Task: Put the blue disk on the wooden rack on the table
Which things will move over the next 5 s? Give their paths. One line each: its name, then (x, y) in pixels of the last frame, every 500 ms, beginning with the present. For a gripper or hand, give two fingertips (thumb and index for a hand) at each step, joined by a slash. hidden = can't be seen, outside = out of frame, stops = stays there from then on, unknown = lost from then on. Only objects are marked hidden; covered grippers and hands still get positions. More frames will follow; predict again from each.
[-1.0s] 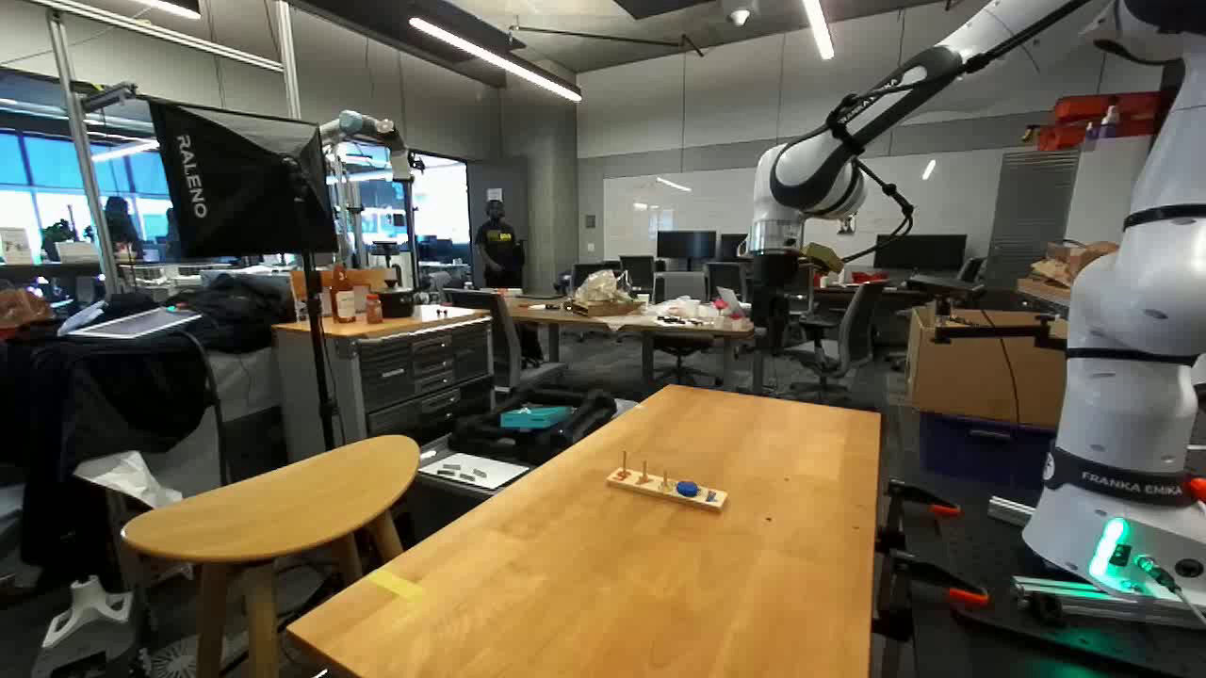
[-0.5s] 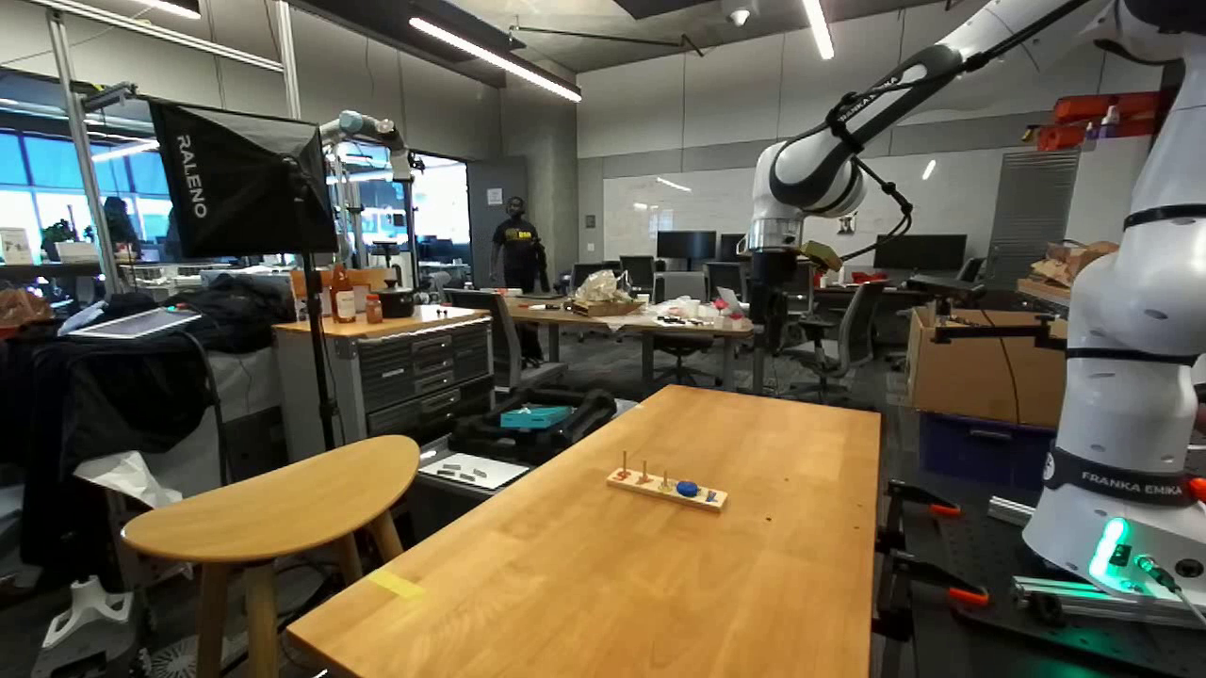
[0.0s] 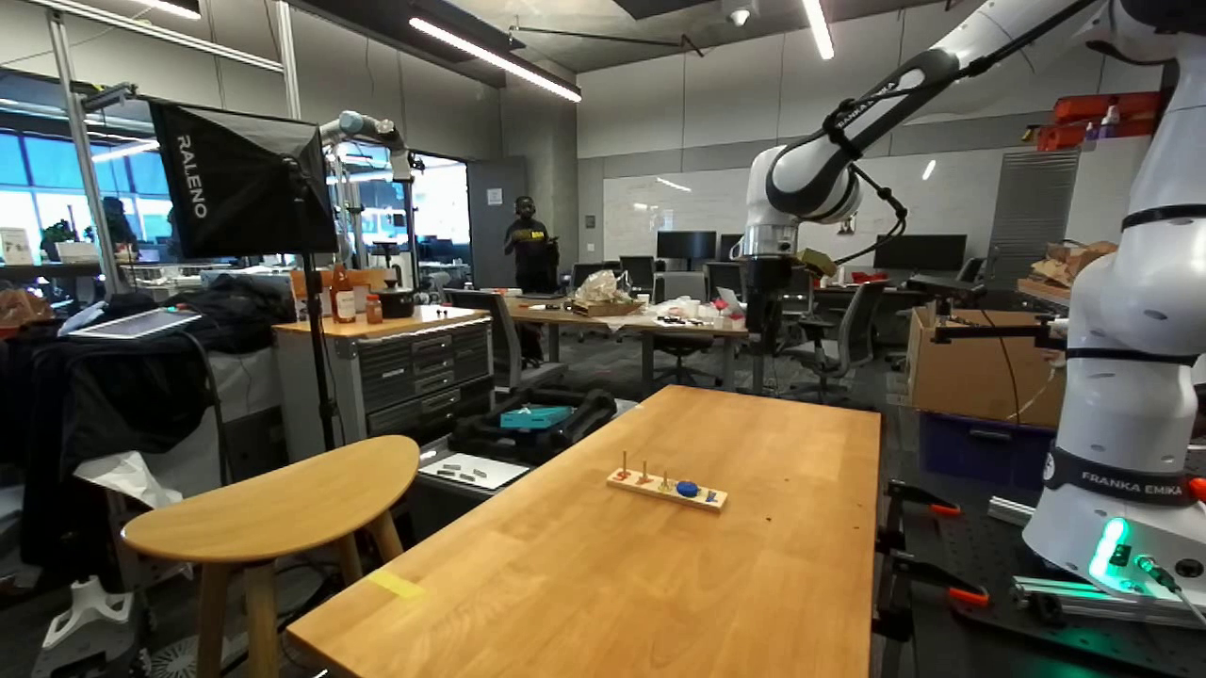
blue disk: (688, 488) (688, 488) (688, 488) (688, 488) (688, 488) (688, 488) (686, 488) (672, 475) (670, 447) (690, 443) (701, 459)
white handheld controller: (1061, 337) (1017, 353) (1002, 359) (990, 364) (980, 367) (978, 368) (978, 371) (998, 343) (1006, 367) (999, 395) (1002, 375)
human hand: (1063, 330)/(1052, 337) (1015, 349)/(998, 358) (1000, 356)/(983, 366) (988, 362)/(971, 372) (978, 365)/(959, 375) (976, 366)/(957, 375) (976, 369)/(957, 379) (994, 345)/(976, 352) (1005, 368)/(986, 374) (999, 394)/(980, 399) (1001, 375)/(982, 380)
gripper: (769, 353)/(757, 356) (734, 386)/(726, 399) (719, 424)/(712, 443) (715, 453)/(708, 475) (704, 464)/(697, 487) (695, 472)/(688, 493) (686, 482)/(682, 492) (677, 475)/(673, 485) (665, 441)/(659, 449) (694, 434)/(687, 442) (705, 452)/(697, 462)

